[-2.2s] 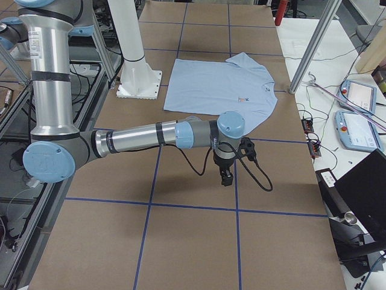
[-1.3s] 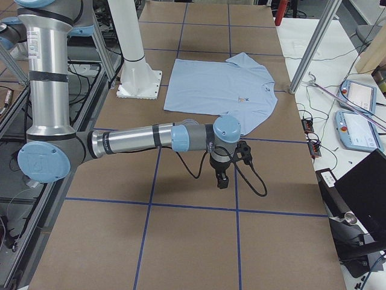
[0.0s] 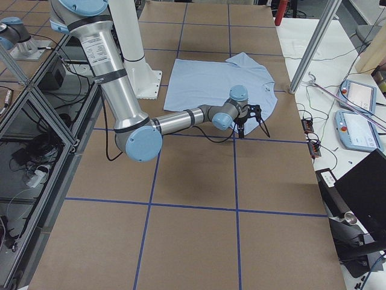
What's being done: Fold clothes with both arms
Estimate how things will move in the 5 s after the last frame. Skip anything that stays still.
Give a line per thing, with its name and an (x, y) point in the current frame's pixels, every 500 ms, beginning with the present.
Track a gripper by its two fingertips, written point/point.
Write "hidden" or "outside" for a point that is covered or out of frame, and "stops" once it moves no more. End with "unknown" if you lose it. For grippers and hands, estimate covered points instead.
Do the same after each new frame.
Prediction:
robot's left gripper: outside/(220, 0) outside/(219, 0) outside/(219, 0) outside/(219, 0) outside/(219, 1) outside/(218, 1) (225, 7)/(222, 9) (237, 23)/(236, 25) (245, 41)/(245, 45) (244, 48)/(244, 52) (243, 51)/(243, 54)
robot's right gripper: (240, 124)/(241, 138) (243, 123)/(243, 135) (244, 129)/(243, 137) (245, 132)/(245, 132) (247, 109)/(247, 109) (250, 93)/(250, 93) (248, 82)/(247, 89) (234, 71)/(232, 85) (231, 74)/(229, 88) (230, 76)/(228, 90) (230, 77)/(228, 91)

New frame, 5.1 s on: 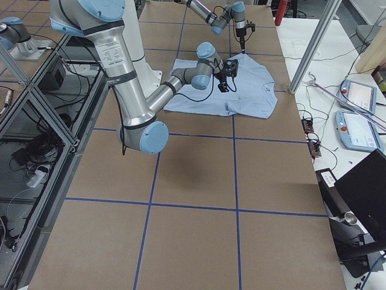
robot's left gripper: (243, 52)/(243, 54) (243, 53)/(243, 56) (245, 55)/(245, 55) (245, 60)/(245, 60) (247, 70)/(247, 70) (243, 71)/(244, 72) (229, 62)/(232, 62) (222, 56)/(224, 56) stops
robot's right gripper: (230, 77)/(228, 91) (230, 78)/(228, 92) (230, 79)/(228, 93) (230, 81)/(227, 94) (229, 82)/(227, 96) (229, 82)/(226, 95) (215, 84)/(210, 96) (188, 90)/(180, 100) (175, 97)/(166, 106) (169, 103)/(161, 111) (168, 105)/(162, 110)

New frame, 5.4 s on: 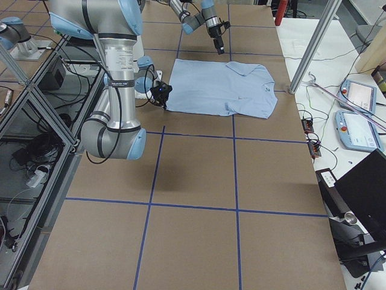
robot's left gripper: (220, 55)/(223, 55) (215, 57)/(218, 56) (194, 56)/(197, 56) (181, 56)/(184, 60) (176, 59)/(178, 63) (175, 59)/(177, 64) (176, 61)/(177, 62) (176, 61)/(176, 61) (173, 58)/(173, 58) (171, 55)/(171, 55) (179, 50)/(179, 50)
robot's right gripper: (166, 108)/(165, 109) (166, 107)/(166, 107) (165, 103)/(164, 104) (164, 103)/(164, 103) (164, 103)/(164, 103) (164, 102)/(164, 102) (164, 102)/(164, 102) (165, 101)/(165, 102) (164, 101)/(164, 101) (162, 99)/(162, 99) (175, 95)/(175, 95)

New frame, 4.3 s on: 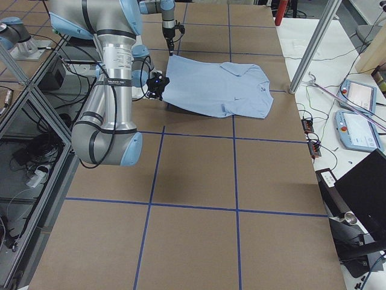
light blue T-shirt: (217, 86) (222, 87) (227, 88) (231, 89) (235, 90) (239, 90) stops
robot's left gripper: (171, 57)/(171, 57) (174, 52)/(174, 52) (196, 48)/(196, 48) (219, 49)/(219, 49) (239, 52)/(239, 52) (245, 56)/(245, 56) (247, 59)/(247, 59) stops
robot's right gripper: (162, 100)/(161, 100) (170, 96)/(170, 96) (192, 95)/(192, 95) (223, 100)/(223, 101) (243, 106)/(243, 106) (253, 110)/(253, 111) (257, 112)/(257, 113) (257, 112)/(257, 112) (259, 108)/(256, 112) (244, 99)/(239, 105) (226, 109)/(219, 117)

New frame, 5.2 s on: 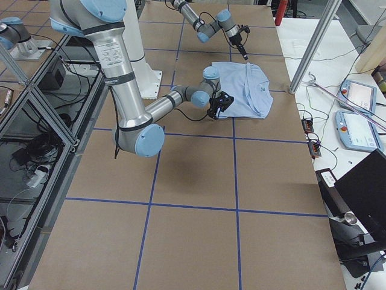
light blue T-shirt: (241, 90) (240, 90) (240, 90) (238, 91) (219, 99) (205, 103) (192, 106) (191, 106) (191, 106) (191, 106) (195, 103)
robot's left gripper: (245, 58)/(246, 60) (245, 58)/(247, 60) (245, 58)/(247, 60) (243, 59)/(245, 60) (236, 59)/(237, 60) (220, 59)/(222, 59) (210, 60)/(213, 60) (201, 64)/(206, 65) (195, 69)/(200, 71) (193, 72)/(197, 74) (192, 73)/(196, 75)
robot's right gripper: (222, 112)/(216, 119) (219, 112)/(213, 119) (216, 115)/(215, 116) (212, 112)/(212, 112) (183, 110)/(183, 110) (150, 107)/(150, 107) (150, 103)/(145, 109) (183, 89)/(174, 100) (208, 89)/(199, 101) (211, 92)/(202, 104) (211, 93)/(202, 105)

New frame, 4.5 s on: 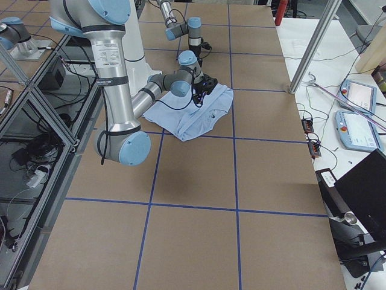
light blue T-shirt: (191, 106) (195, 103) (199, 99) (203, 96) (215, 94) (225, 91) (225, 91) (225, 91) stops
robot's left gripper: (193, 71)/(197, 74) (192, 73)/(196, 75) (198, 71)/(199, 72) (222, 62)/(222, 62) (250, 66)/(250, 67) (256, 68)/(258, 69) (241, 62)/(244, 63) (239, 62)/(242, 63) (238, 63)/(241, 63) (238, 63)/(241, 64) (236, 65)/(239, 65)
robot's right gripper: (211, 92)/(202, 104) (211, 93)/(202, 105) (212, 92)/(203, 104) (213, 92)/(205, 103) (214, 89)/(206, 100) (209, 89)/(202, 100) (193, 89)/(191, 100) (186, 92)/(187, 98) (188, 96)/(188, 96) (186, 100)/(186, 101) (179, 104)/(180, 107)

